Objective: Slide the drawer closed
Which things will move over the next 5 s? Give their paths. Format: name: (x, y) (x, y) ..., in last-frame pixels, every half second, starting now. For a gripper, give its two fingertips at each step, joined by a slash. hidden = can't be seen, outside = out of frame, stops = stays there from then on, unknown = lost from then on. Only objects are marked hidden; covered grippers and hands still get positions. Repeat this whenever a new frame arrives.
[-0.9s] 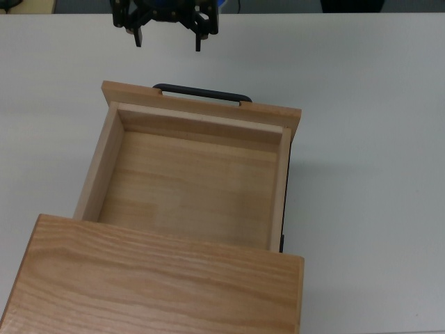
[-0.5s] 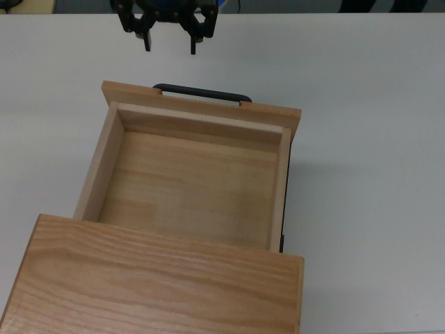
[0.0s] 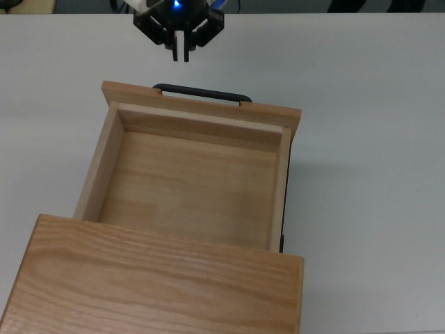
wooden drawer with black handle: (191, 174) (191, 174) (186, 193) (177, 236) (165, 296) (160, 317) stops
gripper: (177, 58)/(188, 58) (192, 85)/(192, 85) (193, 115)/(193, 115) (187, 160)/(187, 160) (173, 214)/(174, 214) (167, 230)/(167, 230) (165, 226)/(165, 226) (172, 157)/(172, 157) (171, 91)/(178, 91) (155, 56)/(193, 56) (139, 49)/(193, 48)

